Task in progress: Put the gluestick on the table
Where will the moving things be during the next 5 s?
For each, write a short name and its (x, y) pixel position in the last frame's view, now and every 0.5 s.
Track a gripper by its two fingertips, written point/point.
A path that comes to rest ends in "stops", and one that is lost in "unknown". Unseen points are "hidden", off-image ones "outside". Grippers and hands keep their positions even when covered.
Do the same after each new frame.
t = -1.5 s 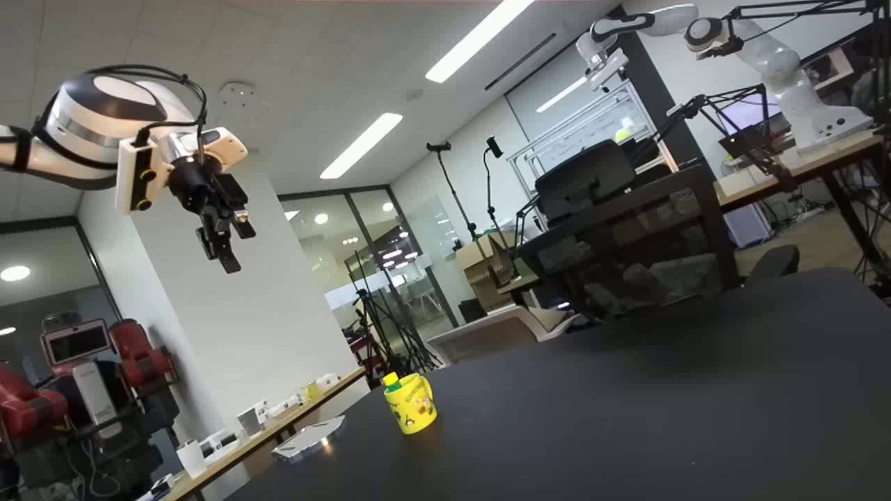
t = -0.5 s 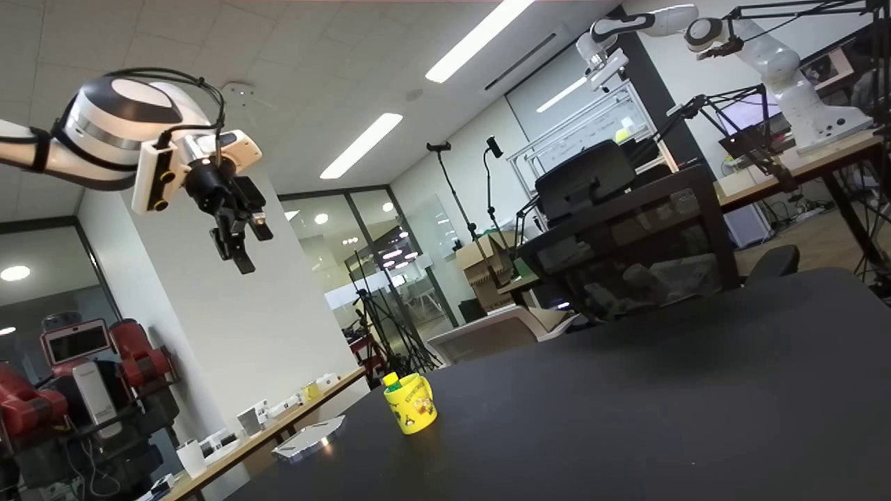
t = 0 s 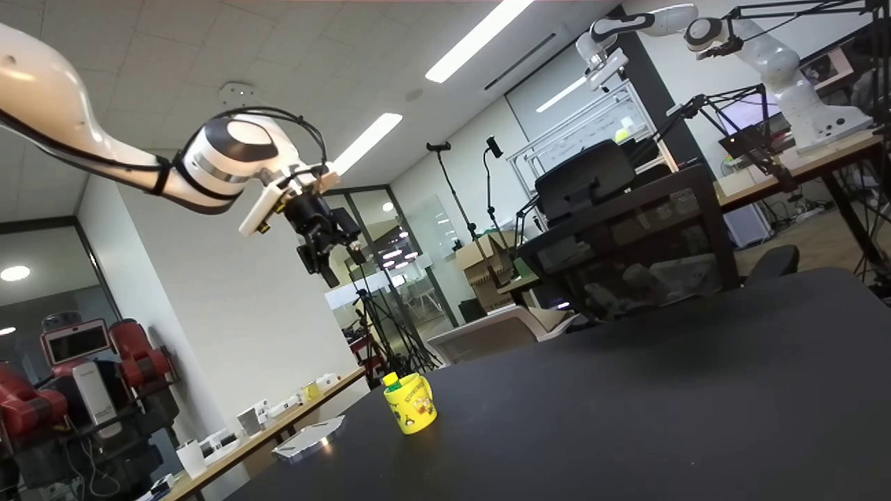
green and yellow glue stick: (402, 399) (402, 399) (402, 399) (402, 399) (402, 399) (402, 399) (402, 399) (401, 396) (388, 378) (356, 341) (334, 346)
black two-finger gripper: (334, 285)/(361, 262) (346, 302)/(372, 280) (357, 319)/(384, 298) (368, 344)/(395, 327) (375, 376)/(403, 363) (377, 388)/(407, 374) (380, 388)/(407, 377) (383, 382)/(397, 377) (370, 365)/(383, 359) (339, 328)/(353, 321) (318, 333)/(332, 326)

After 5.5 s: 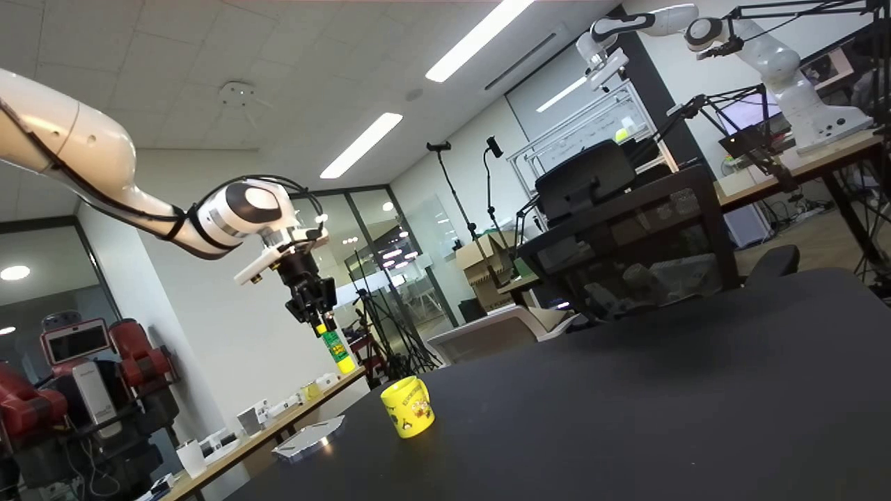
green and yellow glue stick: (336, 349) (337, 368) (317, 391) (319, 389) (322, 391) (316, 401) stops
black two-finger gripper: (319, 335)/(333, 328) (322, 355)/(336, 349) (303, 380)/(319, 373) (303, 379)/(319, 372) (308, 381)/(324, 374) (301, 391)/(316, 385) stops

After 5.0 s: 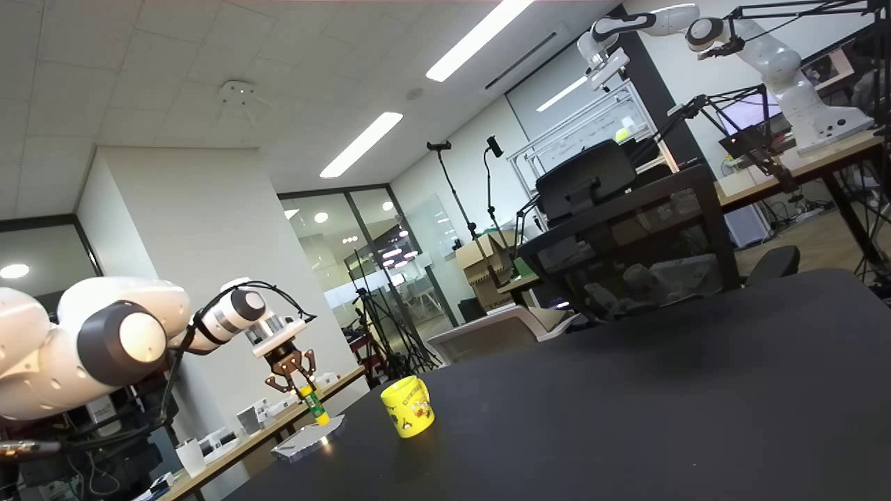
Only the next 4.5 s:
green and yellow glue stick: (315, 406) (315, 408) (316, 413) (314, 416) (313, 418) (312, 418) (313, 419) (317, 423) stops
black two-finger gripper: (299, 398)/(315, 390) (299, 401)/(315, 393) (301, 406)/(316, 398) (299, 408)/(314, 400) (298, 410)/(313, 401) stops

